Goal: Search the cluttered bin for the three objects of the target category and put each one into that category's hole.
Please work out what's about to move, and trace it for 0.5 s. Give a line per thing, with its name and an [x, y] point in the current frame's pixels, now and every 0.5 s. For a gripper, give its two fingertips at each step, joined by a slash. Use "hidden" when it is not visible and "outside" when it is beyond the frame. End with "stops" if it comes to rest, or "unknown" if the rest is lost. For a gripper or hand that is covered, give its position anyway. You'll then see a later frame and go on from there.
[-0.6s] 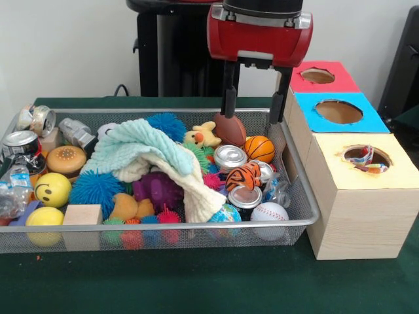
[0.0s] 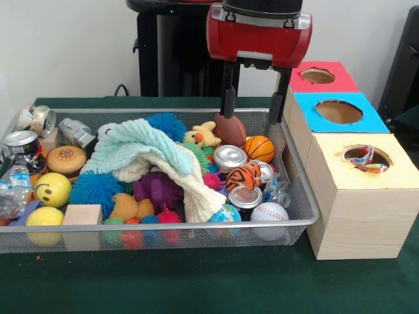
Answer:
gripper: [309, 127]/[274, 124] [325, 123]/[290, 120]

